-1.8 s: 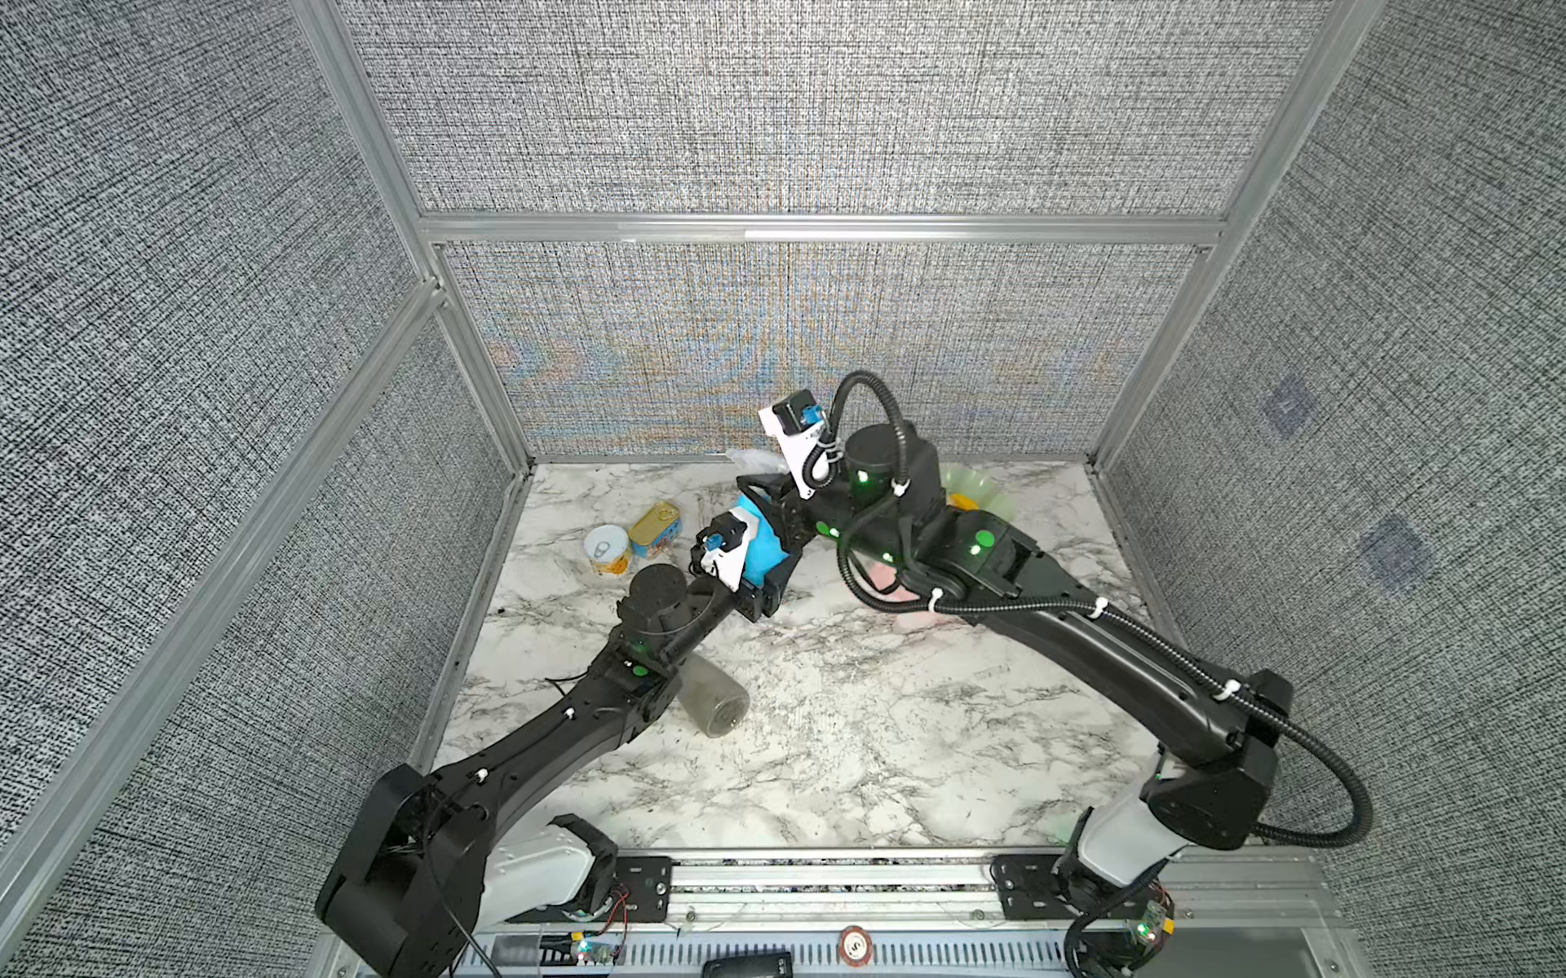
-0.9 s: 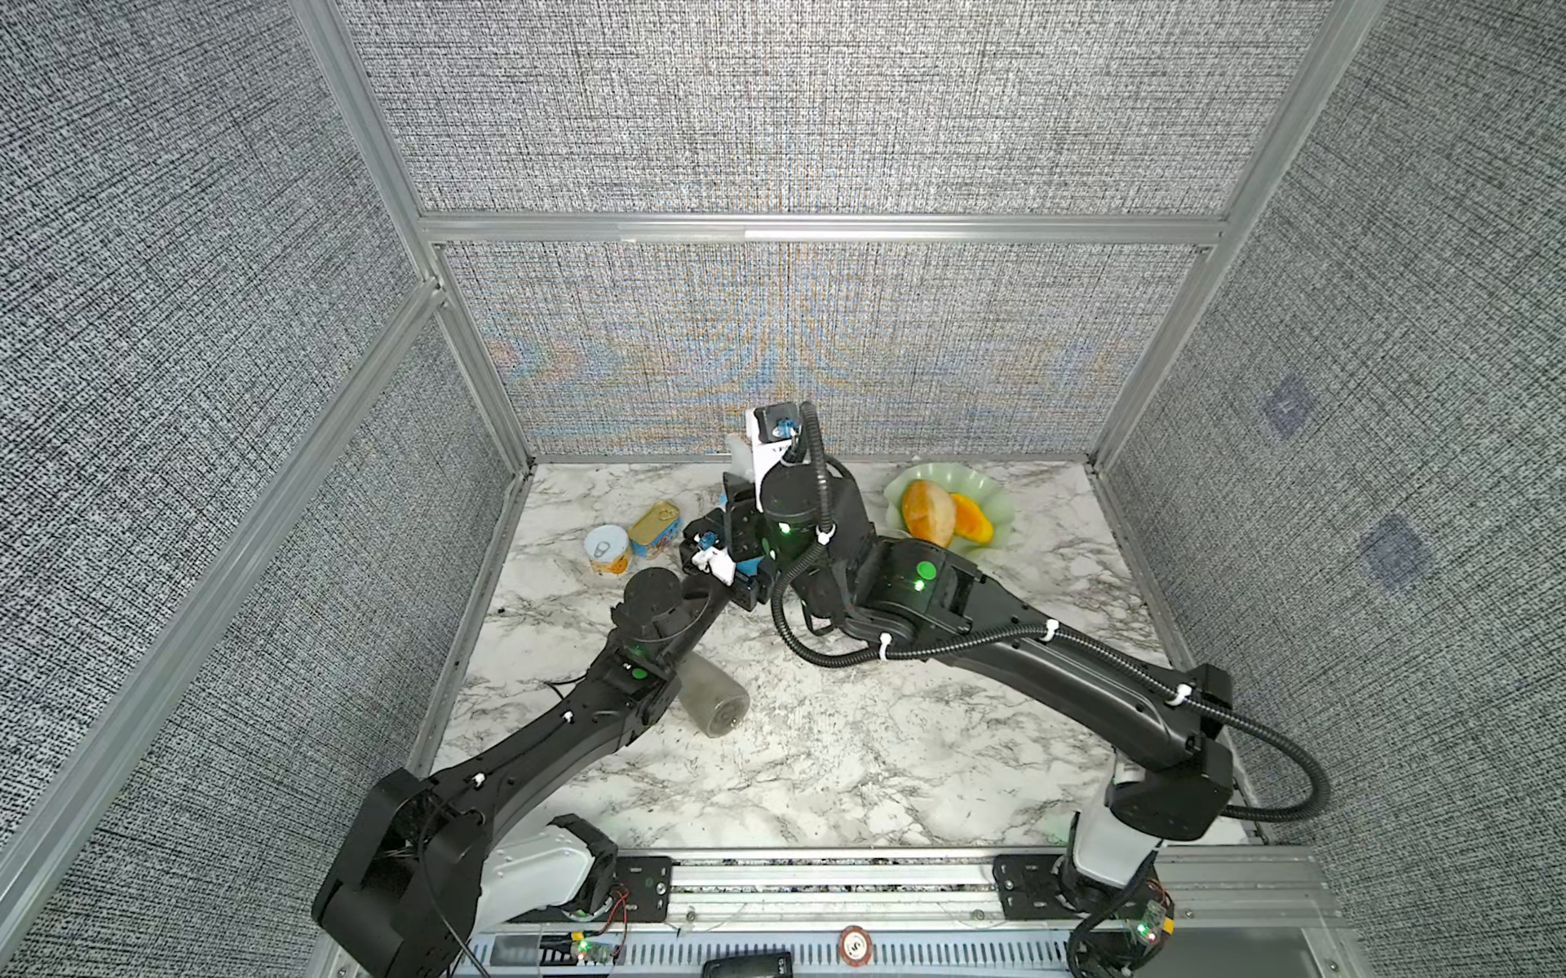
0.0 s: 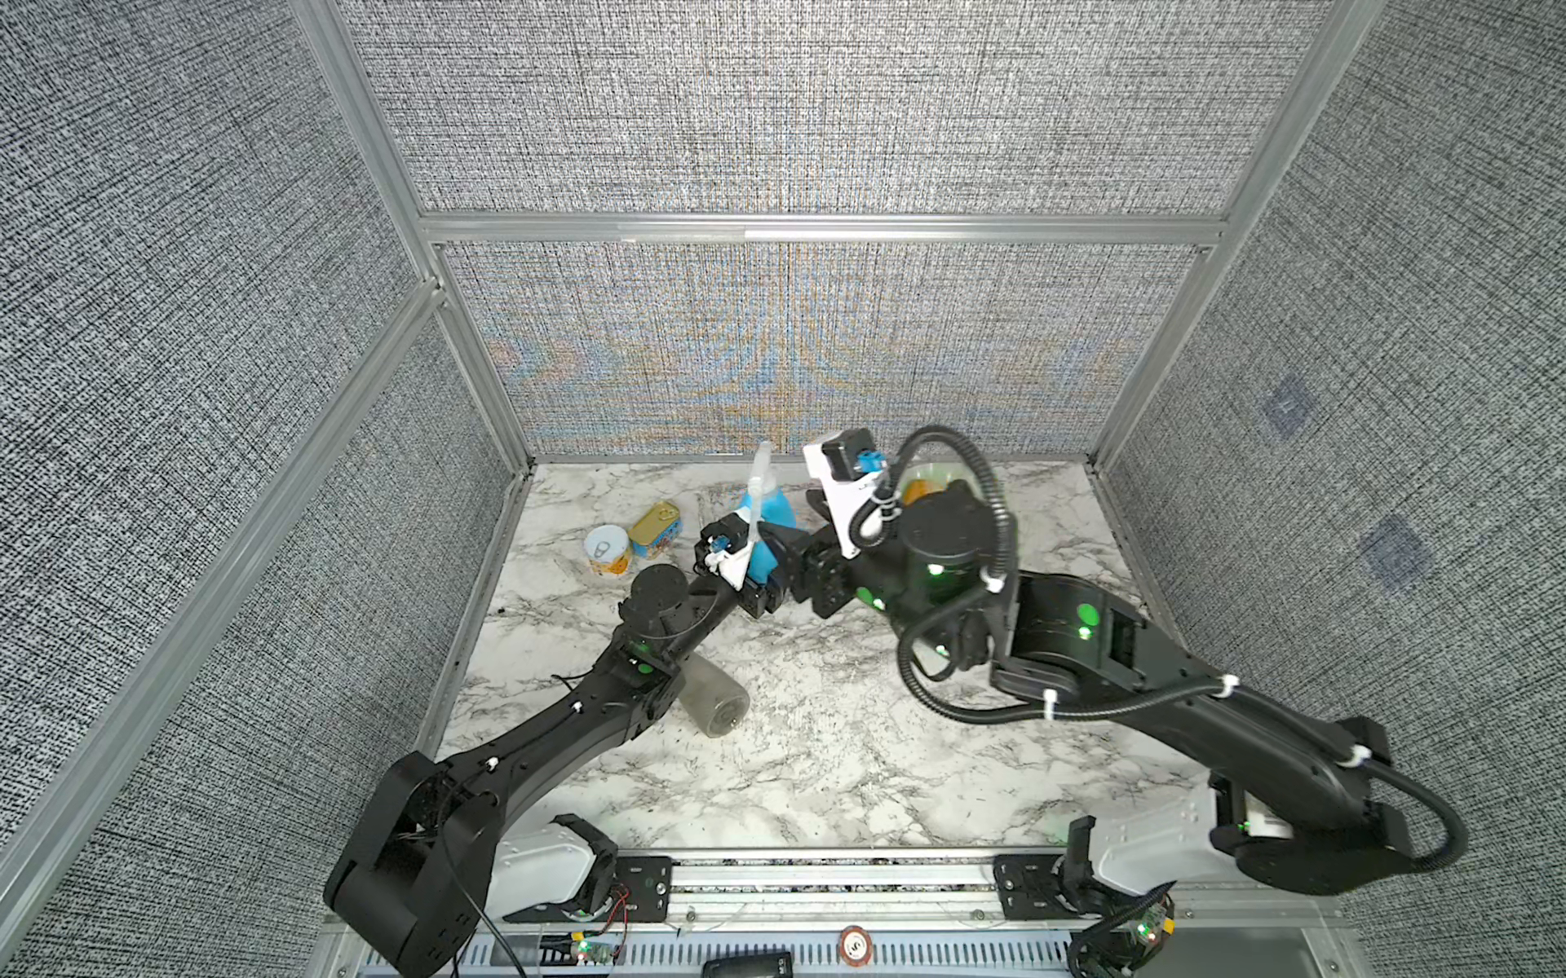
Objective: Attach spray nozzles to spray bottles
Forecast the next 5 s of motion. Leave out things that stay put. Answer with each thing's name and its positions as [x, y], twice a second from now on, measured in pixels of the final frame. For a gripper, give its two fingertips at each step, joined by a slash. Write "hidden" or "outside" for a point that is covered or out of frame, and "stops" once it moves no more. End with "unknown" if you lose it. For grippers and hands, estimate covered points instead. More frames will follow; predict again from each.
blue spray bottle: [766, 535] [786, 539] [803, 543] [805, 543] [803, 545] [792, 543] stops
white spray nozzle: [761, 469] [773, 475] [785, 479] [798, 478] [812, 469] [804, 465] stops
robot's left gripper: [760, 514]/[803, 547] [805, 525]/[835, 570] [822, 536]/[845, 583] [823, 540]/[845, 588] [798, 531]/[835, 591] [791, 523]/[830, 578] stops
robot's right gripper: [763, 521]/[810, 493] [821, 571]/[860, 515] [772, 557]/[803, 508] [772, 555]/[795, 518] [775, 543]/[797, 509] [757, 539]/[778, 508] [752, 542]/[779, 503] [778, 559]/[807, 513] [820, 522]/[836, 486] [800, 501]/[810, 466] [789, 495]/[795, 467]

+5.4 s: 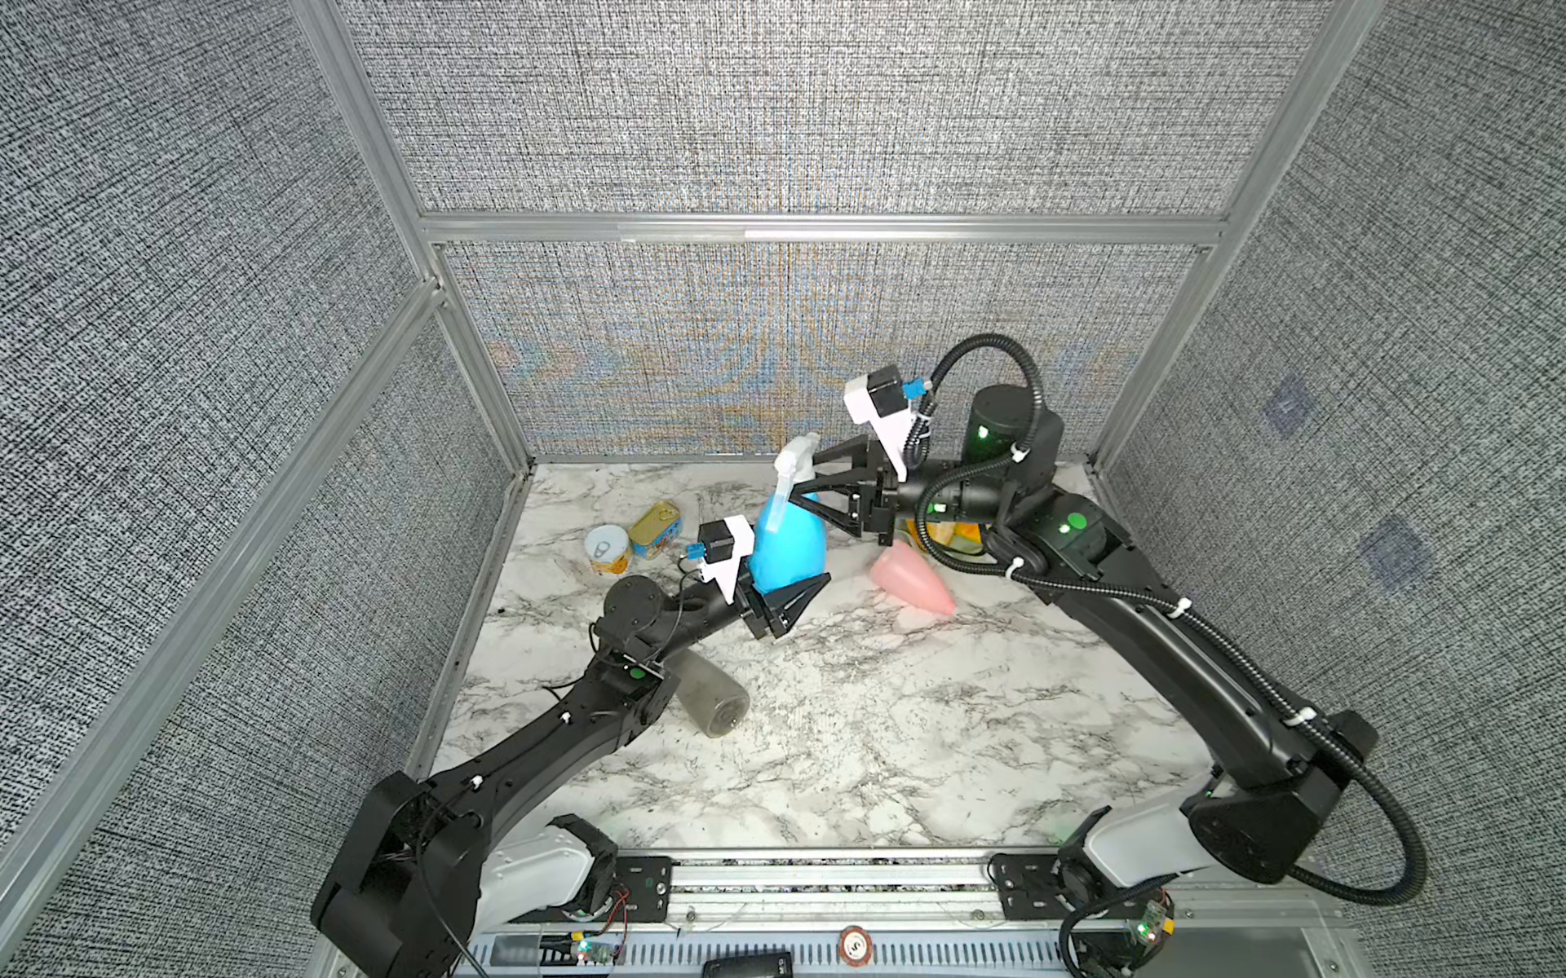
robot's right gripper: [785, 492]/[790, 471] [779, 486]/[784, 470] [758, 479]/[774, 467] [766, 482]/[784, 474] [762, 480]/[782, 475] [765, 503]/[807, 487] [832, 544]/[860, 507] [796, 495]/[809, 452] [776, 495]/[784, 464] [775, 488]/[778, 476] [757, 480]/[769, 466]

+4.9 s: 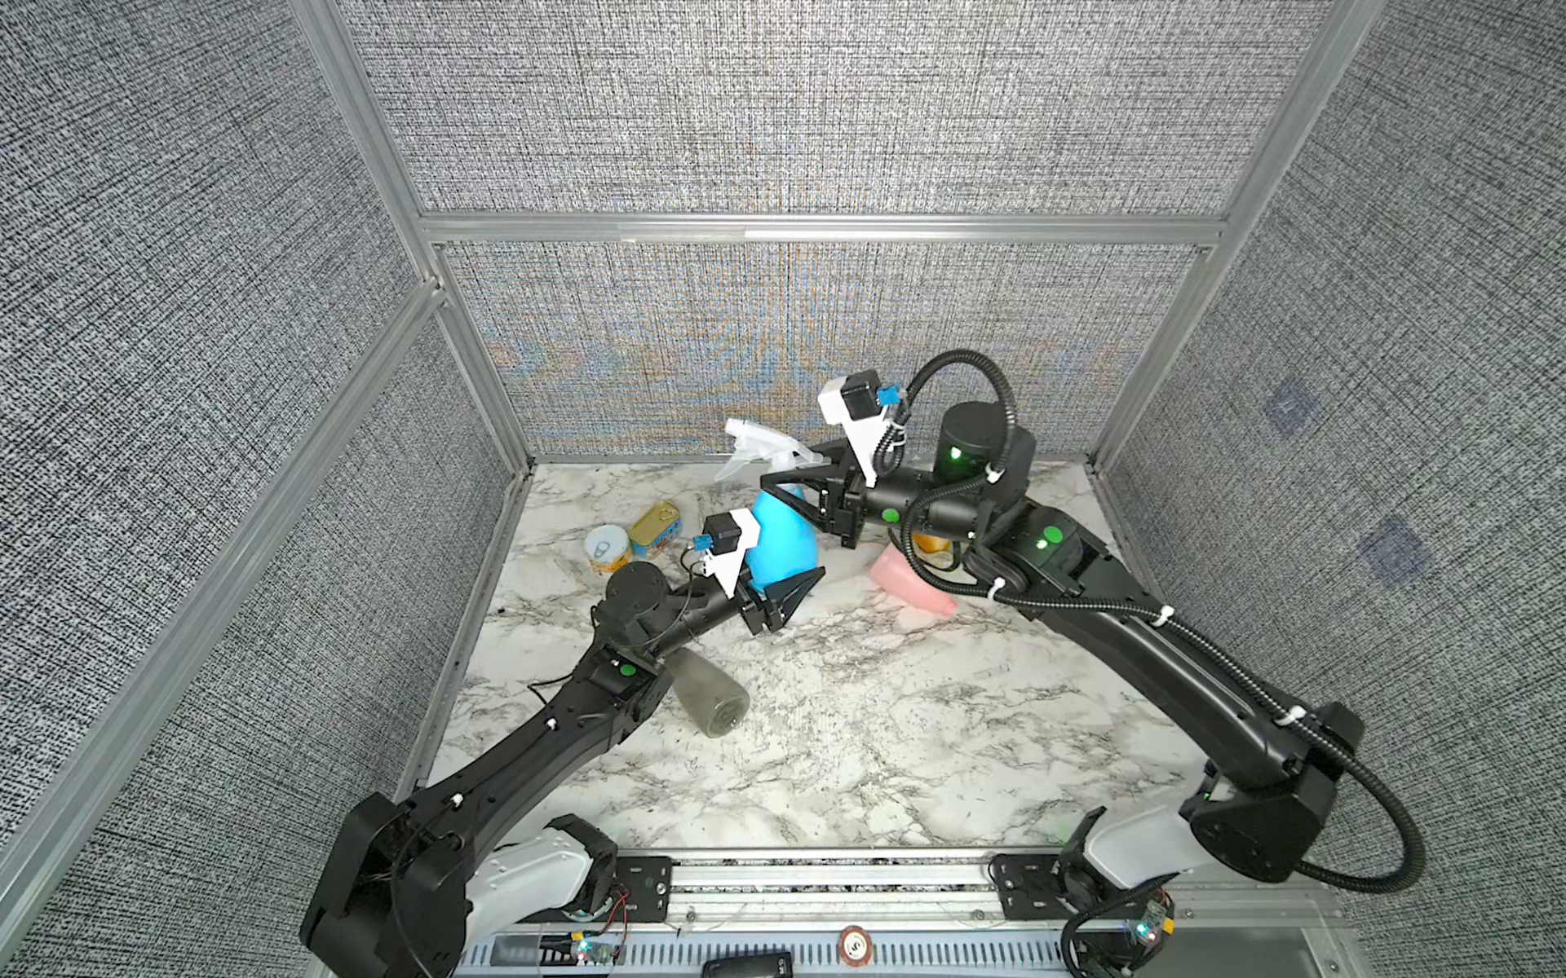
robot's right gripper: [761, 482]/[770, 468] [752, 474]/[772, 465] [745, 495]/[789, 475] [819, 525]/[848, 485] [797, 506]/[802, 475] [782, 503]/[784, 478] [776, 494]/[776, 480] [771, 501]/[777, 484] [760, 488]/[777, 475] [760, 497]/[796, 480] [850, 536]/[882, 503]

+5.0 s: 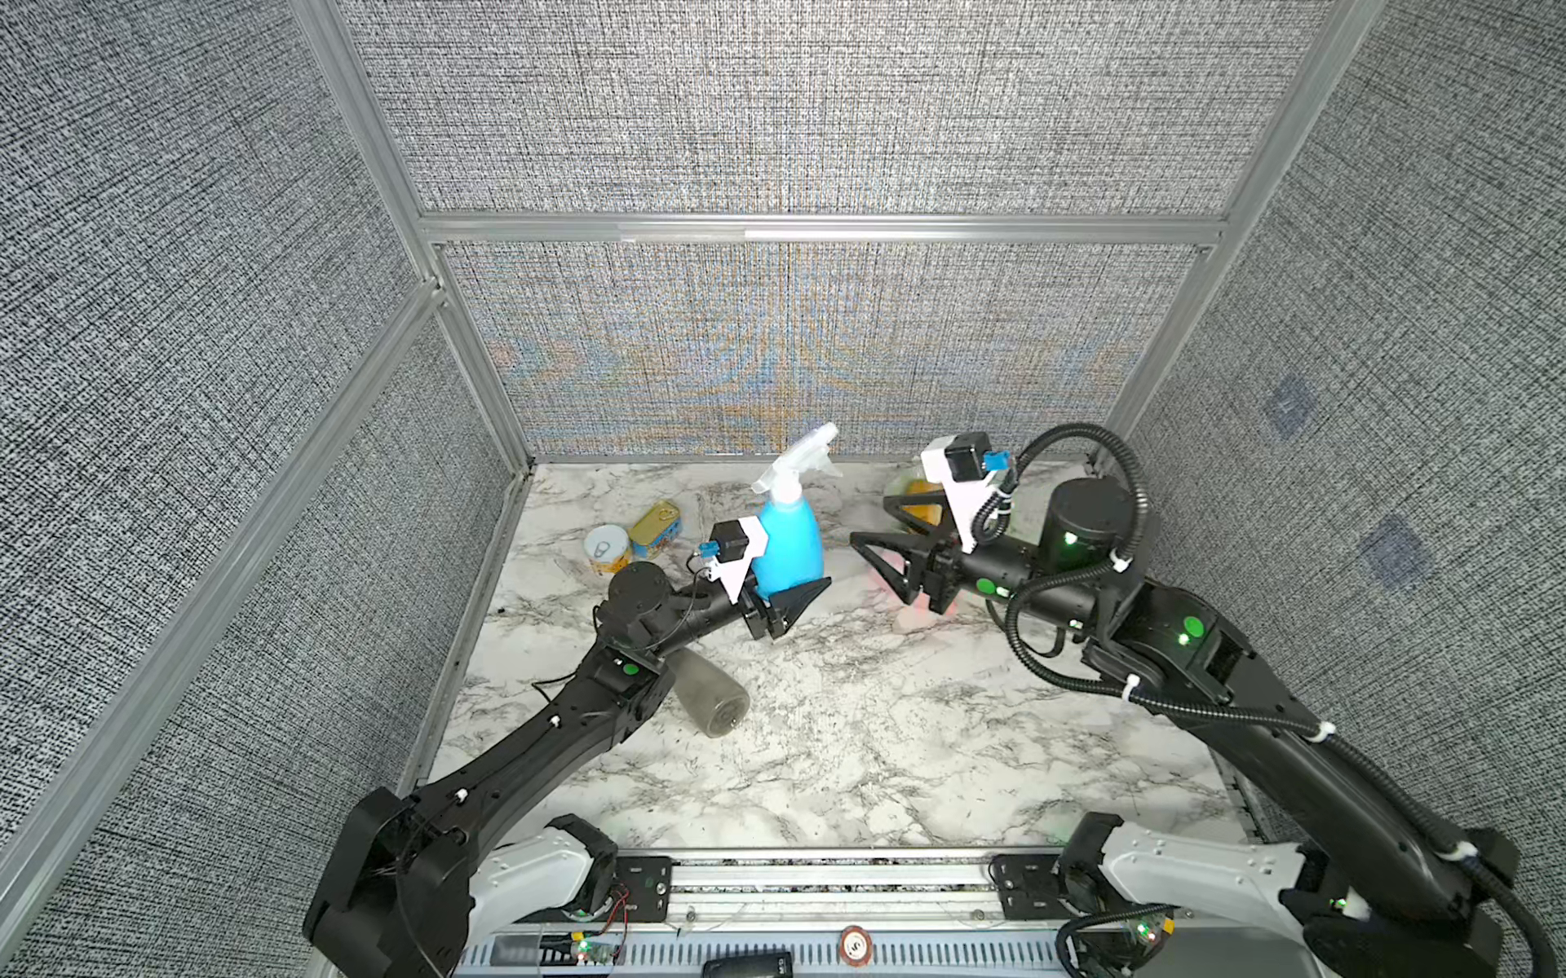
robot's right gripper: [850, 536]/[882, 503] [833, 500]/[843, 446] [793, 517]/[793, 480] [785, 502]/[787, 486] [782, 499]/[785, 484] [768, 482]/[781, 468] [759, 476]/[780, 467] [763, 528]/[814, 485] [812, 587]/[848, 528] [767, 573]/[788, 513] [767, 569]/[779, 524]

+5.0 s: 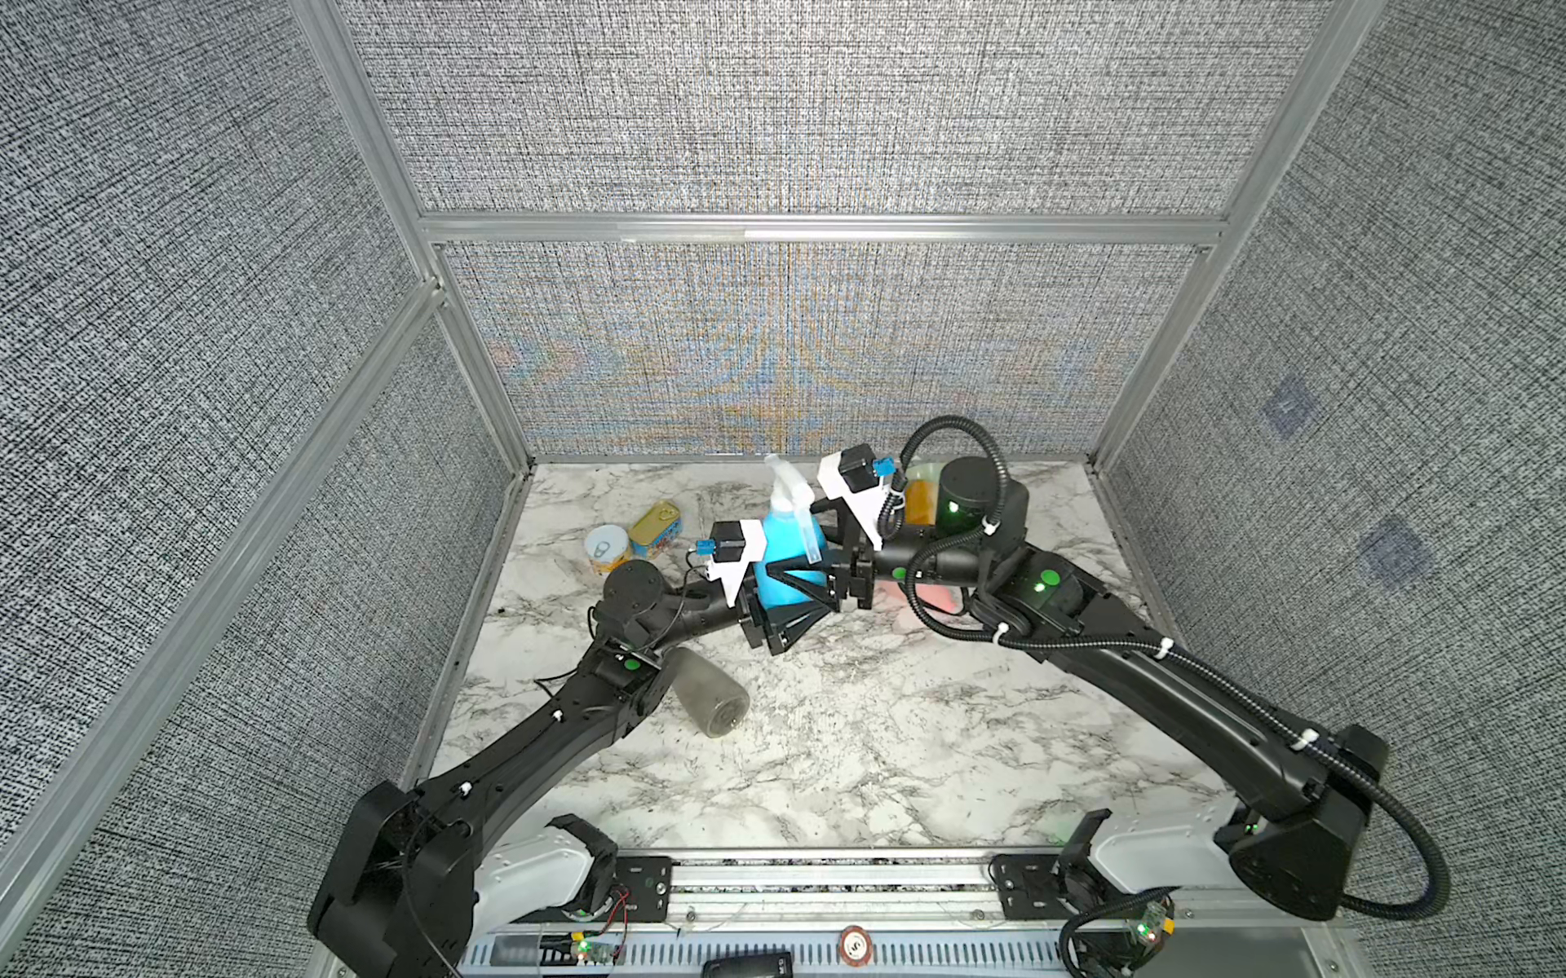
blue spray bottle: [790, 557] [798, 540] [822, 506] [832, 570] [828, 590] [826, 596] stops
white spray nozzle: [788, 489] [805, 460] [837, 433] [830, 523] [831, 544] [830, 550] stops
robot's left gripper: [813, 539]/[837, 600] [807, 527]/[838, 596] [714, 506]/[778, 550] [599, 506]/[679, 501] [598, 508]/[674, 500] [603, 509]/[679, 503] [604, 509]/[680, 503] [612, 490]/[687, 484] [661, 484]/[715, 485] [714, 564]/[746, 570] [720, 596]/[751, 602]
robot's right gripper: [767, 569]/[779, 524] [774, 539]/[791, 500] [798, 495]/[827, 467] [810, 557]/[845, 543] [813, 574]/[849, 567] [803, 582]/[842, 575] [800, 589]/[848, 581] [803, 607]/[856, 593] [882, 532]/[939, 534] [943, 563]/[998, 573] [948, 571]/[1001, 581]

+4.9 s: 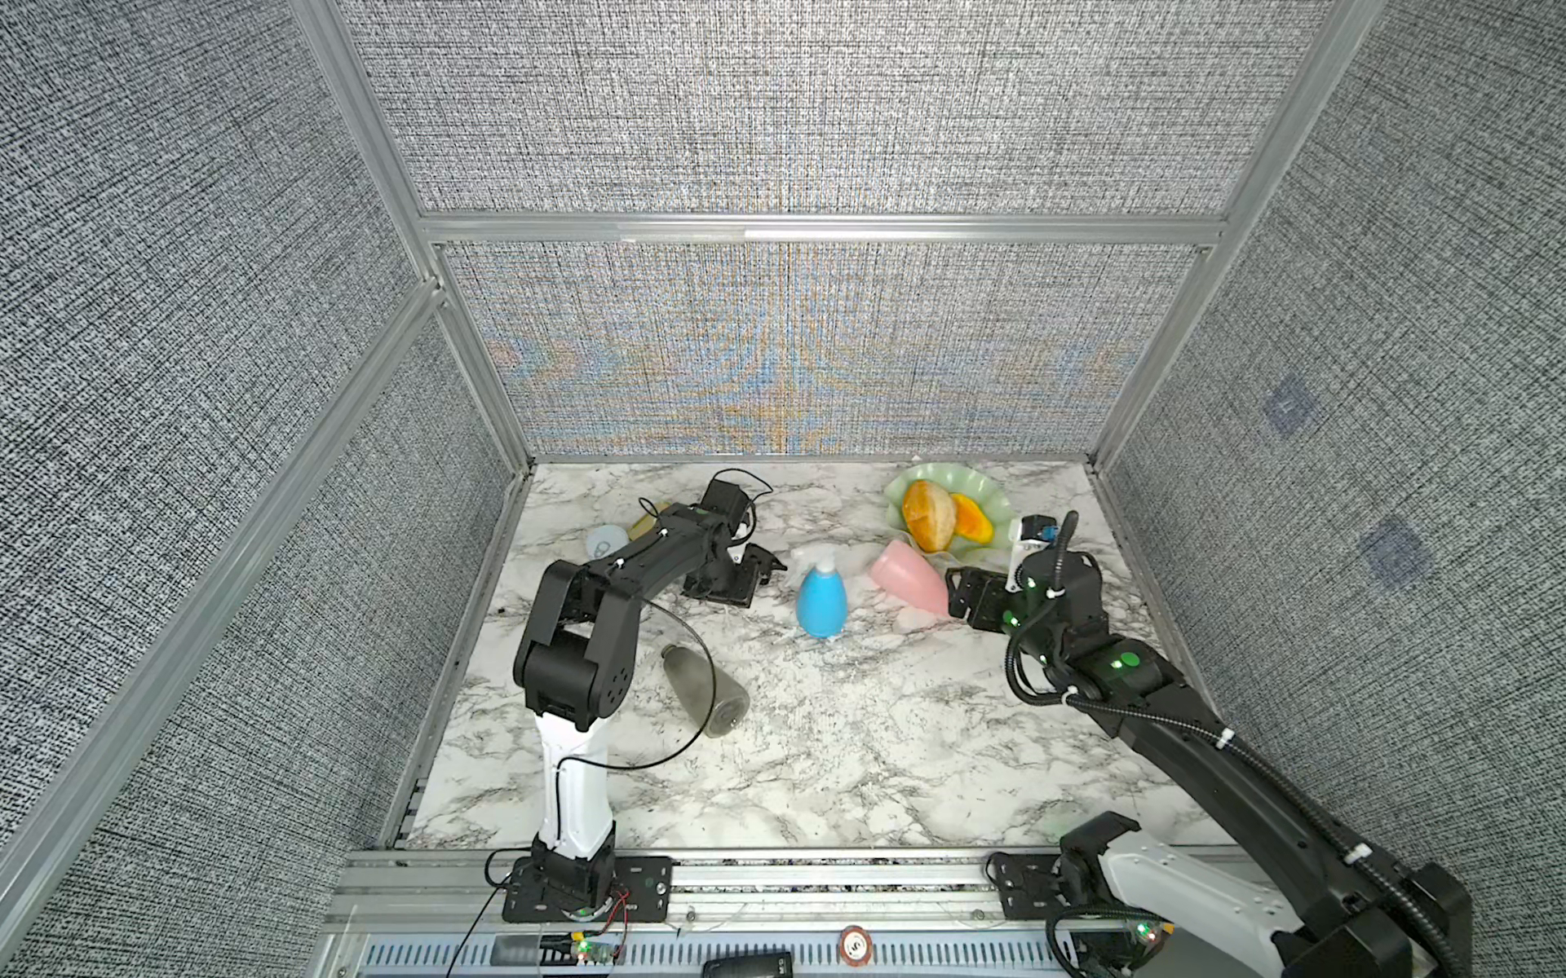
black spray nozzle: [756, 562] [756, 562] [763, 555] [729, 460] [903, 511] [892, 610] [887, 681] stops
robot's left gripper: [721, 596]/[751, 602] [727, 621]/[757, 626] [746, 607]/[749, 608] [714, 532]/[717, 532] [839, 592]/[842, 594] [857, 714]/[860, 716] [836, 742]/[849, 751] [823, 682]/[855, 701] [752, 637]/[794, 660] [740, 631]/[782, 654] [739, 625]/[782, 649]
robot's right gripper: [949, 571]/[1002, 581] [942, 570]/[993, 580] [941, 569]/[989, 578] [948, 559]/[996, 568] [995, 544]/[1050, 558] [1003, 539]/[1060, 554] [950, 552]/[1004, 562] [885, 532]/[931, 540] [858, 524]/[898, 535] [857, 539]/[894, 552] [898, 537]/[947, 547]

